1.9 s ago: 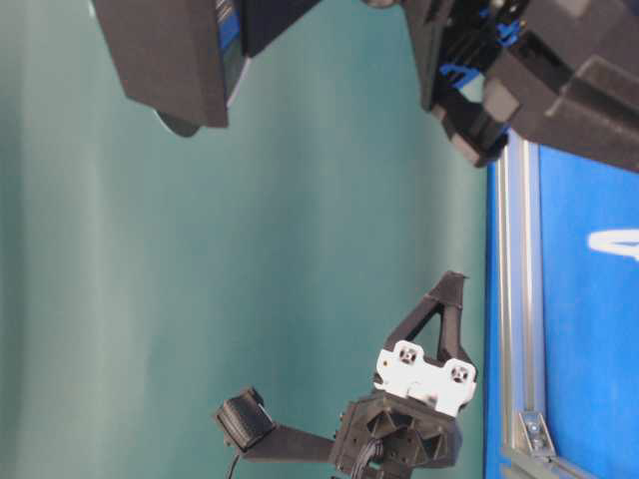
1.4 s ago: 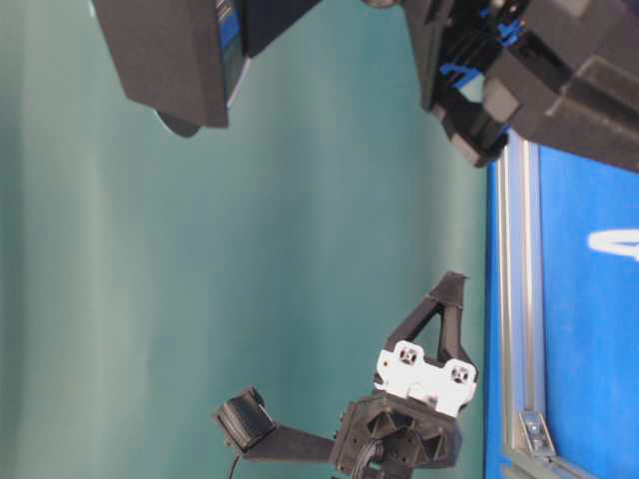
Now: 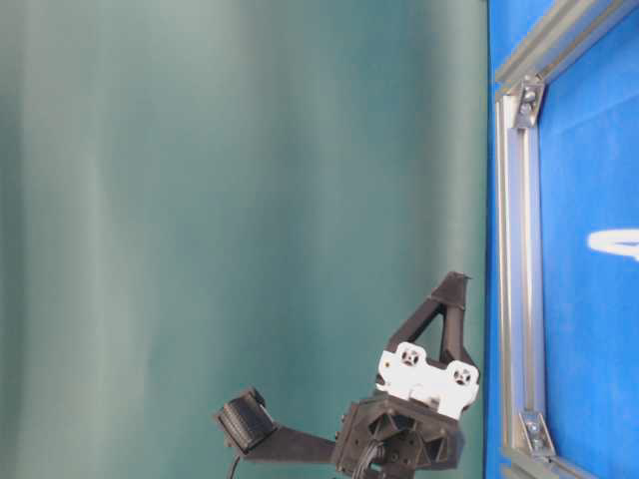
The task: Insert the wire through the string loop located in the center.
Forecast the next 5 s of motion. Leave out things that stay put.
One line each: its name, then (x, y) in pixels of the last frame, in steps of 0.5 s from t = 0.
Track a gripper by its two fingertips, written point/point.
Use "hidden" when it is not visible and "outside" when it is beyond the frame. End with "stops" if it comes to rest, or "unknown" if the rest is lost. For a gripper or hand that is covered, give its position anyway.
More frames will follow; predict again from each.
black USB wire: hidden hidden (624, 138) (616, 142) (616, 142) (616, 142) (619, 144) (628, 170) (631, 257) (631, 313) (631, 315)
left gripper: (455, 272)/(462, 275) (455, 272)/(462, 275) (456, 271)/(463, 274) (457, 271)/(464, 273) (457, 271)/(464, 273) (457, 271)/(464, 273) (457, 271)/(464, 273) (457, 271)/(464, 273) (458, 271)/(465, 273) (459, 270)/(466, 272) (477, 281)/(485, 284)
right gripper: outside outside (618, 47)/(629, 40) (608, 55)/(622, 46) (609, 55)/(623, 46) (609, 55)/(623, 46) (612, 57)/(625, 49) (623, 84)/(635, 76) (627, 168)/(637, 160) (629, 223)/(637, 215) (629, 225)/(637, 217)

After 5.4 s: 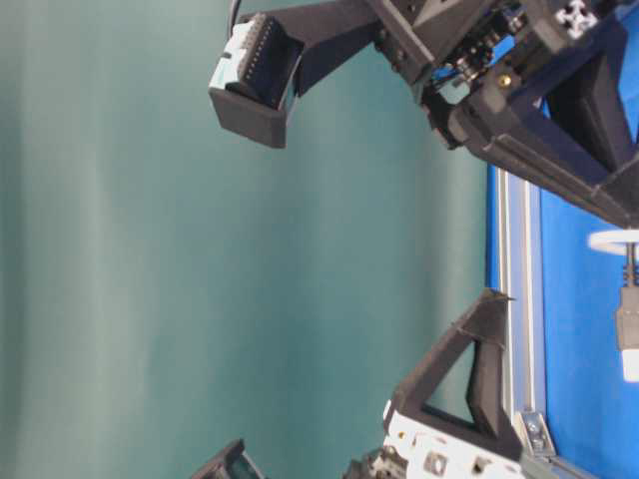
black USB wire: (631, 315) (631, 315) (631, 315) (631, 315) (631, 315) (631, 315) (631, 315) (628, 313) (627, 306) (626, 298) (622, 316)
left gripper: (492, 290)/(501, 294) (553, 312)/(566, 317) (561, 318)/(595, 331) (558, 317)/(610, 336) (563, 318)/(619, 338) (624, 314)/(637, 346) (629, 308)/(637, 335) (633, 305)/(637, 319) (633, 305)/(637, 318) (633, 305)/(637, 318) (630, 345)/(637, 356)
right gripper: (629, 226)/(637, 218) (629, 226)/(637, 218) (629, 226)/(637, 218) (629, 226)/(637, 218) (629, 226)/(637, 218) (629, 226)/(637, 218) (629, 226)/(637, 218) (628, 226)/(637, 218) (622, 223)/(637, 205) (617, 221)/(637, 193) (616, 218)/(637, 185)

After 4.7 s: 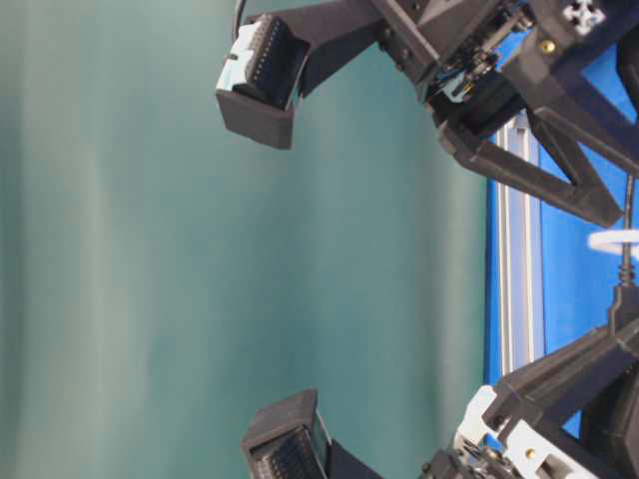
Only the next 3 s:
black USB wire: (626, 294) (618, 334) (616, 389) hidden hidden hidden hidden
left gripper: (633, 305)/(637, 318) (627, 379)/(637, 389) outside outside outside outside outside

